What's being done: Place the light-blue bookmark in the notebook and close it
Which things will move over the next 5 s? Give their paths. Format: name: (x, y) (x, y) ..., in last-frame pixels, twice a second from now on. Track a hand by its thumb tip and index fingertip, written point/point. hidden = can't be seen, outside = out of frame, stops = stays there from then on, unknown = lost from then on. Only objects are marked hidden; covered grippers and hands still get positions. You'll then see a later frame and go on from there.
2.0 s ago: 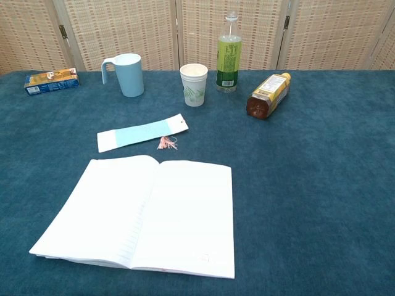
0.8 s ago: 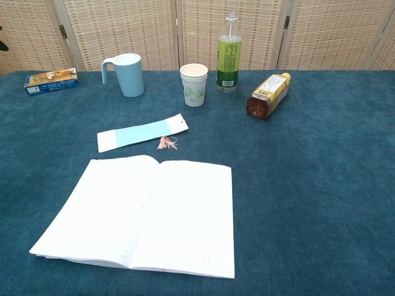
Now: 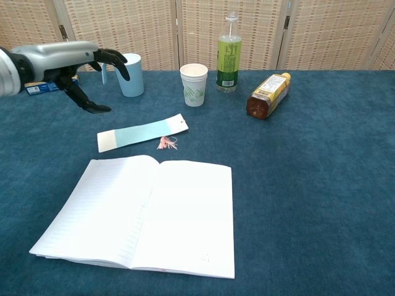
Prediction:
light-blue bookmark with pink tassel: (143, 133) (143, 133) (143, 133) (143, 133) (143, 133) (143, 133) (144, 133) (147, 131) (156, 121) (189, 130) (214, 232)
five-fingered robot hand: (111, 110)/(129, 80) (122, 129)/(137, 102) (123, 141)/(134, 116) (125, 147)/(134, 122) (125, 148)/(134, 123) (126, 148)/(134, 126) (129, 148)/(135, 128) (132, 144)/(139, 124) (141, 133)/(151, 112) (163, 142)/(186, 117) (164, 220)/(214, 192)

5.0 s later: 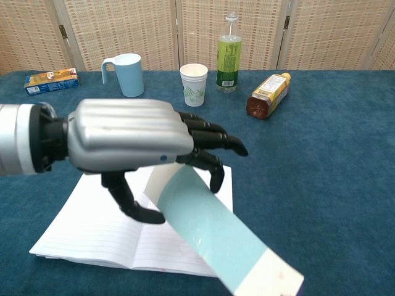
light-blue bookmark with pink tassel: (214, 232) (197, 243) (191, 212) (193, 204) (195, 207) (195, 207) (195, 207) (195, 207) (194, 207) (187, 210) (172, 215)
five-fingered robot hand: (164, 220)/(214, 192) (153, 228)/(203, 208) (152, 198)/(198, 179) (149, 184)/(188, 161) (144, 186)/(172, 169) (193, 188)/(215, 178) (221, 191)/(233, 186) (225, 196)/(228, 193) (222, 204)/(222, 201) (217, 210)/(215, 208) (195, 219)/(192, 215)

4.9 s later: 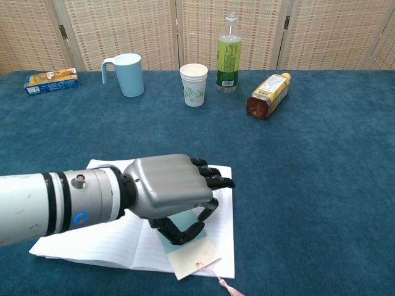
five-fingered robot hand: (203, 223)/(200, 220) (162, 200)/(163, 199) (135, 187)/(138, 188) (138, 184)/(143, 184) (146, 175)/(150, 175) (119, 178)/(125, 178) (151, 181)/(156, 181) (173, 204)/(183, 200) (202, 237)/(213, 230) (205, 254)/(216, 245) (205, 267)/(214, 257)

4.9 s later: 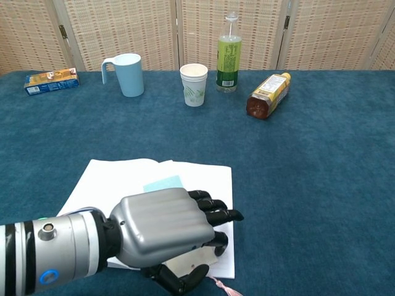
light-blue bookmark with pink tassel: (176, 216) (168, 216) (163, 214) (163, 214) (166, 212) (168, 208) stops
five-fingered robot hand: (208, 266)/(218, 256) (192, 270)/(201, 261) (171, 274)/(181, 264) (153, 281)/(167, 271) (139, 284)/(155, 273) (131, 284)/(147, 273) (130, 238)/(152, 230) (152, 172)/(171, 170) (179, 141)/(189, 146) (187, 143)/(192, 150) (185, 154)/(188, 158)

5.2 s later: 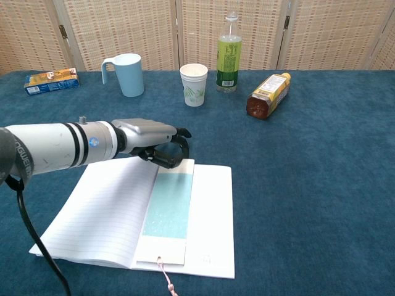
light-blue bookmark with pink tassel: (168, 209) (167, 213) (167, 213) (167, 213) (167, 213) (167, 213) (167, 213) (167, 213) (179, 207) (190, 201) (193, 200)
white lined notebook: (144, 216) (144, 216) (144, 216) (144, 216) (144, 216) (144, 216) (144, 216) (144, 216) (156, 208) (173, 193) (204, 193)
five-fingered robot hand: (183, 155)/(186, 158) (180, 158)/(183, 161) (146, 149)/(167, 134) (75, 161)/(110, 122) (31, 210)/(83, 157) (27, 246)/(85, 194) (33, 252)/(90, 200) (61, 258)/(115, 204) (81, 239)/(106, 207) (112, 209)/(124, 188) (166, 199)/(197, 168)

